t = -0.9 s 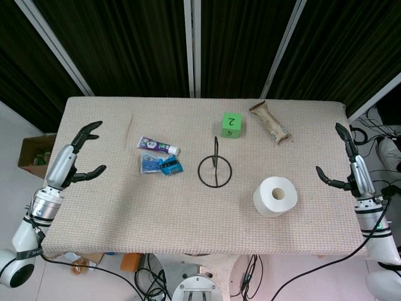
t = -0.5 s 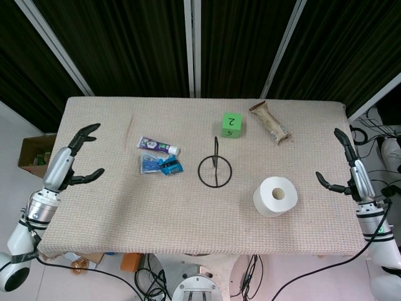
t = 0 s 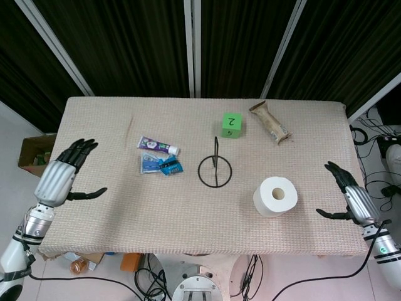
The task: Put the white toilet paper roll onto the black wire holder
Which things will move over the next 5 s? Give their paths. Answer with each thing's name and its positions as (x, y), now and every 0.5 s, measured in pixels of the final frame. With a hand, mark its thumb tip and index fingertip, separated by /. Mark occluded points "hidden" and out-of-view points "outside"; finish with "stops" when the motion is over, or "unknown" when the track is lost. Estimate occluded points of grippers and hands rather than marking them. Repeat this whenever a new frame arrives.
white toilet paper roll: (275, 196) (275, 196) (273, 198) (270, 200) (278, 190) (285, 167) (272, 132) (237, 126) (221, 131) (220, 136) (222, 145)
left robot hand: (107, 188)/(98, 144) (97, 198)/(85, 157) (94, 200)/(82, 161) (93, 201)/(81, 161) (92, 201)/(80, 161) (91, 201)/(79, 161) (89, 202)/(76, 161) (86, 201)/(73, 161) stops
right robot hand: (316, 209)/(328, 162) (295, 213)/(305, 169) (279, 215)/(285, 172) (272, 218)/(275, 176) (277, 210)/(284, 169) (283, 190)/(300, 148) (268, 156)/(297, 114) (233, 146)/(257, 105) (216, 150)/(237, 109) (216, 154)/(235, 115) (218, 162)/(235, 125)

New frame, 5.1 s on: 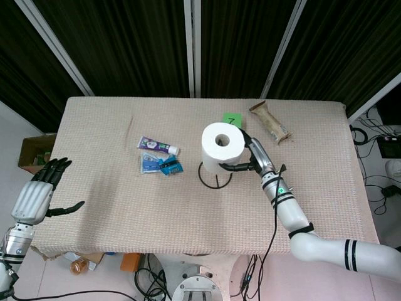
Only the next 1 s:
white toilet paper roll: (222, 148) (223, 157) (220, 170)
right robot hand: (219, 164)/(236, 128) (221, 171)/(236, 137) (222, 176)/(231, 137)

